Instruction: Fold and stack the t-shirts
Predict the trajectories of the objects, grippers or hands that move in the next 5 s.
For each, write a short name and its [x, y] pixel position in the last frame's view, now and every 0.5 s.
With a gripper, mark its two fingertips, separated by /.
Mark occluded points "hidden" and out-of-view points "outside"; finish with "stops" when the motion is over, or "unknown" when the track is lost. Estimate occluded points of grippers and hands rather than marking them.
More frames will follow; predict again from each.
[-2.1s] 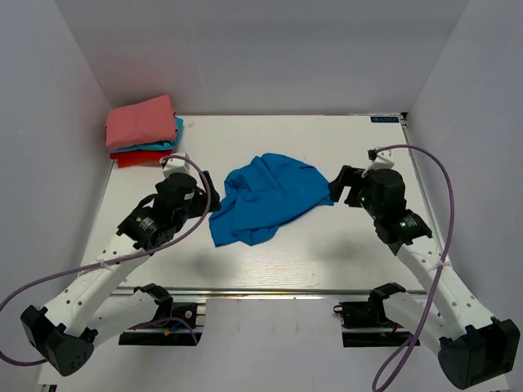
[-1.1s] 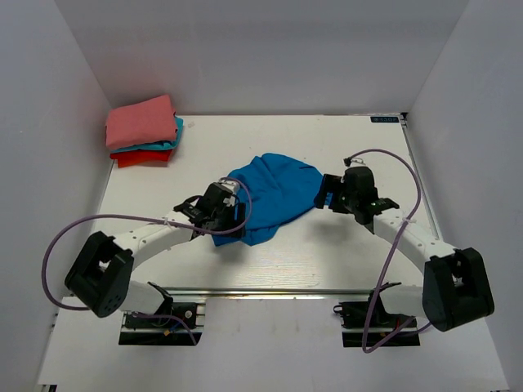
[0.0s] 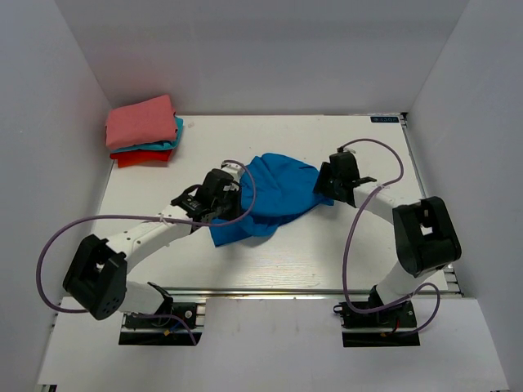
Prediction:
blue t-shirt: [268, 196] [268, 196] [269, 189] [274, 173] [283, 160] [294, 183] [303, 207] [290, 231] [288, 218] stops
robot's left gripper: [242, 211]/[242, 211] [243, 209]/[243, 209] [240, 206]/[240, 206] [223, 150]/[223, 150] [200, 114]/[200, 114] [160, 122]/[160, 122] [214, 123]/[214, 123] [233, 169]/[233, 169] [227, 143]/[242, 144] [208, 137]/[231, 136] [232, 162]/[255, 166]
robot's right gripper: [315, 189]/[329, 193] [317, 193]/[330, 198] [318, 190]/[318, 190] [331, 131]/[331, 131] [386, 78]/[386, 78] [466, 83]/[466, 83] [388, 97]/[388, 97] [330, 150]/[330, 150] [319, 133]/[320, 133] [312, 134]/[335, 135] [316, 202]/[339, 207]

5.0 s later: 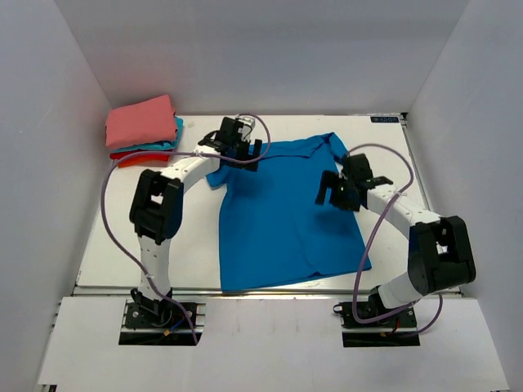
blue t-shirt: [287, 214] [288, 212] [283, 201] [279, 192] [279, 192] [279, 192] [279, 192] [274, 193] stops
robot's left gripper: [232, 162]/[254, 167] [216, 178]/[239, 180] [215, 228]/[239, 225] [232, 215]/[255, 220] [212, 200]/[237, 205] [208, 202]/[231, 206] [213, 202]/[213, 202] [182, 203]/[182, 203] [159, 206]/[182, 199] [193, 158]/[218, 156] [207, 159]/[227, 161]
robot's right gripper: [316, 202]/[339, 208] [319, 221]/[342, 228] [315, 166]/[336, 172] [298, 138]/[317, 141] [316, 189]/[339, 193] [318, 217]/[340, 223] [319, 216]/[341, 223] [321, 214]/[343, 222] stops

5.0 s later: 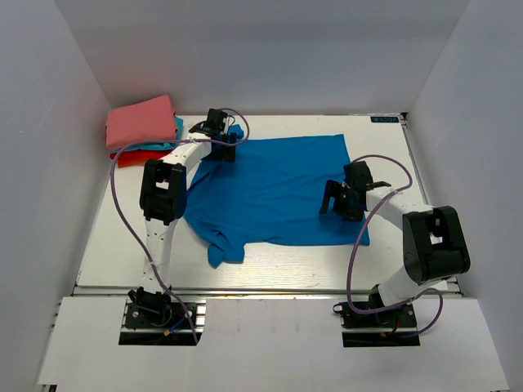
blue t-shirt: [273, 193] [272, 192] [271, 191] [271, 190] [271, 190] [272, 189] [278, 176] stops
robot's left gripper: [207, 159]/[228, 160] [215, 163]/[215, 163] [193, 156]/[193, 156] [163, 149]/[186, 149] [194, 147]/[217, 147] [213, 151]/[234, 153] [224, 135]/[243, 136] [221, 121]/[243, 123] [212, 217]/[237, 219] [208, 234]/[234, 236] [204, 236]/[216, 235]
robot's right gripper: [321, 213]/[343, 219] [321, 210]/[343, 216] [322, 210]/[344, 216] [326, 218]/[350, 223] [324, 186]/[348, 191] [321, 169]/[343, 173] [331, 148]/[350, 155] [337, 138]/[360, 144] [341, 197]/[365, 205] [338, 203]/[361, 210] [338, 208]/[361, 216]

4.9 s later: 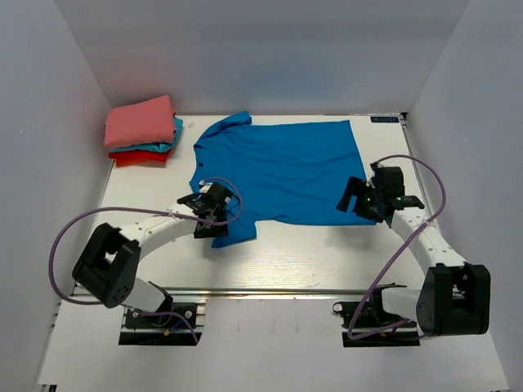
blue t-shirt: [278, 175] [277, 176] [276, 177] [275, 178] [275, 179] [273, 182] [276, 190] [277, 190] [280, 186] [281, 179] [280, 174]
robot's left gripper: [206, 235]/[221, 234] [205, 242]/[220, 239] [216, 240]/[218, 239] [218, 253]/[218, 253] [220, 253]/[220, 253] [217, 258]/[217, 258] [218, 264]/[218, 264] [228, 248]/[228, 248] [235, 209]/[235, 209] [222, 186]/[222, 186] [218, 163]/[218, 163]
robot's right gripper: [338, 207]/[361, 214] [338, 211]/[361, 218] [340, 213]/[364, 220] [345, 213]/[368, 223] [350, 219]/[372, 231] [359, 218]/[363, 220] [360, 238]/[360, 238] [360, 240]/[360, 240] [358, 216]/[358, 216] [357, 199]/[357, 199] [356, 185]/[356, 185]

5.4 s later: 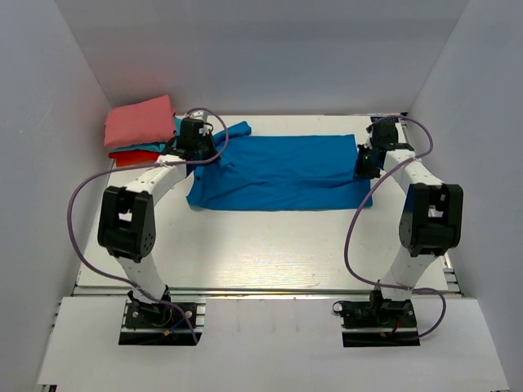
blue t-shirt: [279, 171] [279, 171] [279, 171] [277, 182] [273, 208] [271, 216] [271, 216] [270, 212] [265, 205] stops
robot's left gripper: [218, 156]/[218, 156] [207, 145]/[228, 142] [212, 160]/[232, 157] [215, 193]/[234, 188] [203, 240]/[223, 232] [200, 170]/[222, 163] [205, 167]/[225, 174] [191, 164]/[213, 170] [196, 162]/[205, 163] [194, 149]/[217, 151] [208, 150]/[224, 152]
robot's right gripper: [355, 177]/[355, 177] [347, 175]/[358, 177] [339, 174]/[361, 179] [332, 191]/[352, 198] [333, 227]/[353, 237] [336, 193]/[358, 199] [334, 197]/[355, 203] stops

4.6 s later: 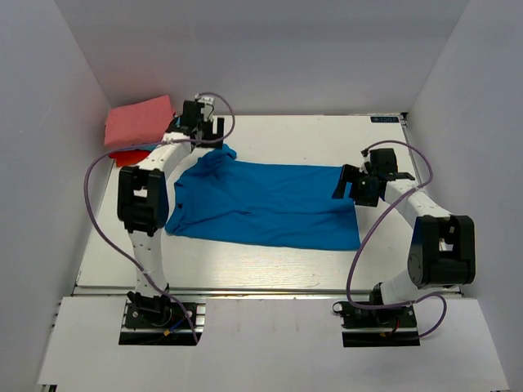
blue t-shirt: [264, 203] [264, 203] [264, 203] [260, 196] [259, 194] [258, 193] [261, 191] [263, 195] [264, 202] [264, 207] [264, 207]
robot's left gripper: [196, 142]/[219, 144] [210, 150]/[223, 152] [218, 150]/[218, 150] [223, 123]/[223, 123] [219, 121]/[219, 121] [216, 126]/[216, 126] [215, 122]/[215, 122] [205, 147]/[205, 147] [197, 172]/[197, 172] [195, 195]/[195, 195] [184, 207]/[205, 194]
robot's right gripper: [333, 196]/[355, 202] [332, 196]/[354, 202] [332, 179]/[354, 185] [334, 168]/[356, 172] [333, 160]/[354, 164] [340, 162]/[344, 162] [347, 160]/[347, 160] [356, 159]/[356, 159] [358, 168]/[358, 168] [357, 191]/[357, 191] [347, 196]/[371, 202]

